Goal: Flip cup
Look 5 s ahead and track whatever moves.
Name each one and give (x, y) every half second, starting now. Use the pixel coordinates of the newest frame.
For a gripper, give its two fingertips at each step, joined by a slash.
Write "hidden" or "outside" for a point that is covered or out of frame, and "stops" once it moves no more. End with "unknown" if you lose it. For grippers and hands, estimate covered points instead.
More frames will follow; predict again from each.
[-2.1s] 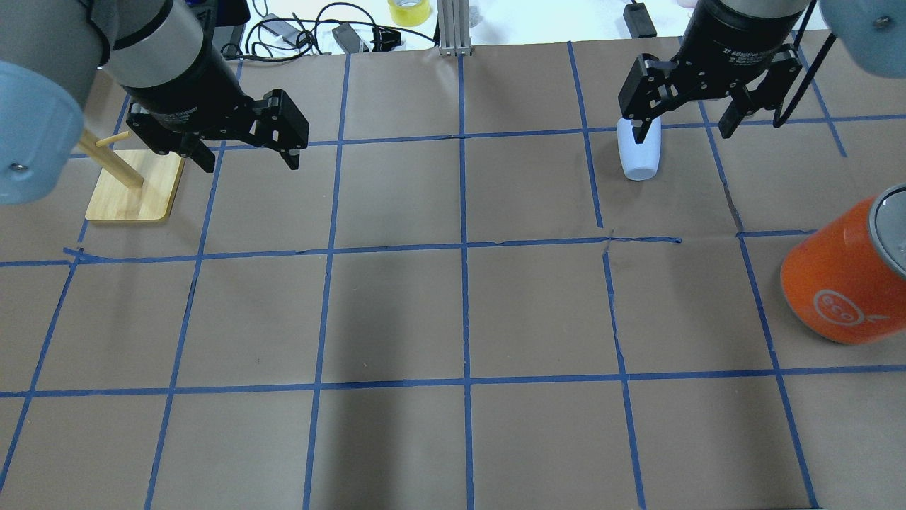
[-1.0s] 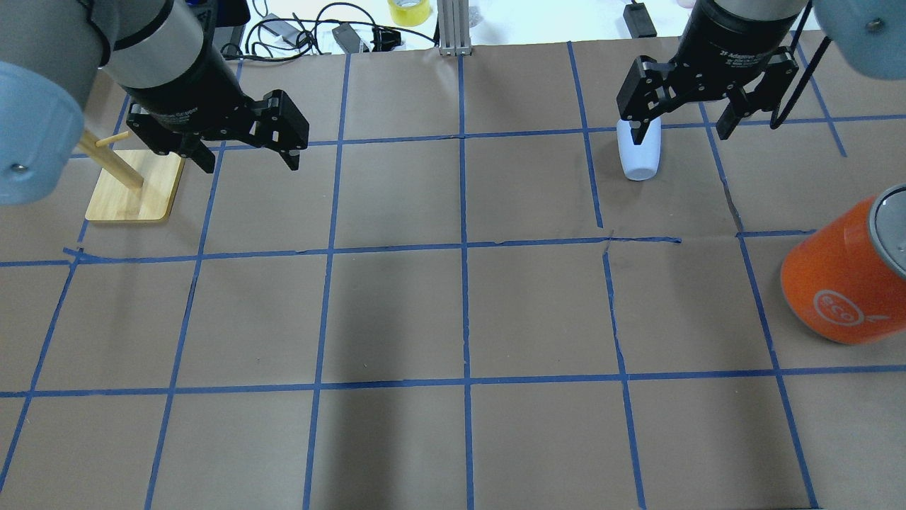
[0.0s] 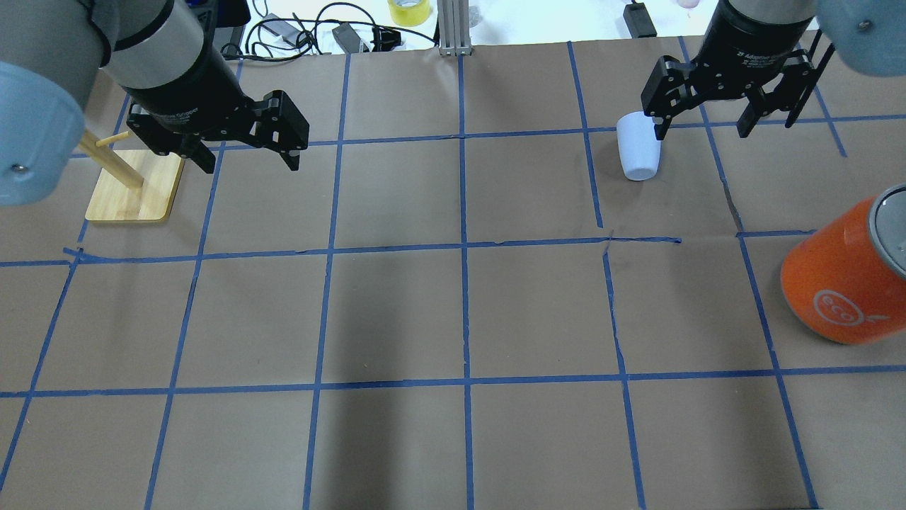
pale blue cup: (638, 147) (638, 147) (638, 147) (638, 147) (640, 146) (642, 141) (595, 125) (541, 144) (485, 166) (430, 189) (419, 201)
robot's right gripper: (661, 134)/(736, 131) (643, 129)/(706, 129) (624, 132)/(678, 133) (616, 140)/(665, 142) (618, 149)/(664, 152) (623, 144)/(662, 145) (583, 133)/(620, 123) (501, 156)/(525, 127) (450, 184)/(456, 148) (427, 212)/(428, 176) (420, 223)/(419, 187)

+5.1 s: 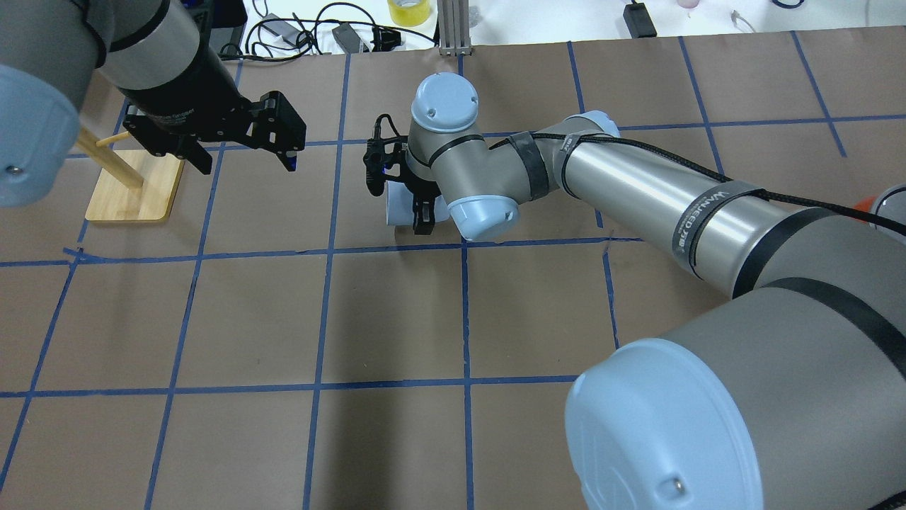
robot's left gripper: (213, 168)/(290, 164) (214, 168)/(290, 164) (214, 169)/(290, 165) (215, 174)/(291, 170) (210, 175)/(282, 171) (285, 173)/(341, 162) (347, 177)/(390, 161) (361, 185)/(400, 169) (366, 203)/(401, 184) (383, 212)/(415, 187) (394, 210)/(420, 189)
robot's right gripper: (419, 225)/(419, 189) (417, 231)/(417, 195) (415, 227)/(416, 183) (425, 202)/(438, 156) (517, 165)/(556, 129) (614, 141)/(673, 125) (663, 133)/(741, 128) stops

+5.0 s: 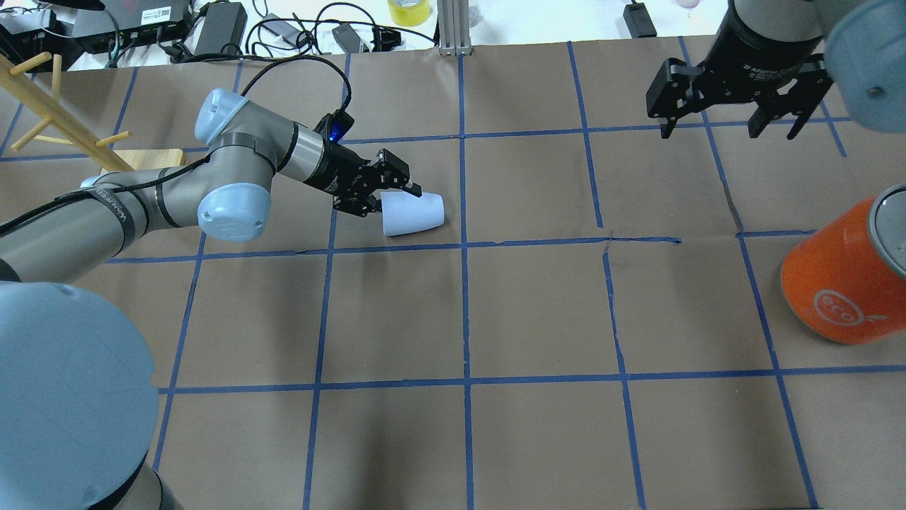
pale blue cup: (412, 213) (417, 203) (411, 185) (363, 176) (305, 169) (271, 161) (266, 165) stops
robot's left gripper: (393, 211)/(420, 189) (411, 191)/(415, 187) (417, 169)/(419, 168) (378, 163)/(380, 161) (303, 161)/(306, 161) (286, 156)/(288, 157) (278, 164)/(280, 165) (270, 161)/(281, 164) (230, 140)/(273, 150) (193, 134)/(249, 143) (182, 144)/(243, 147)

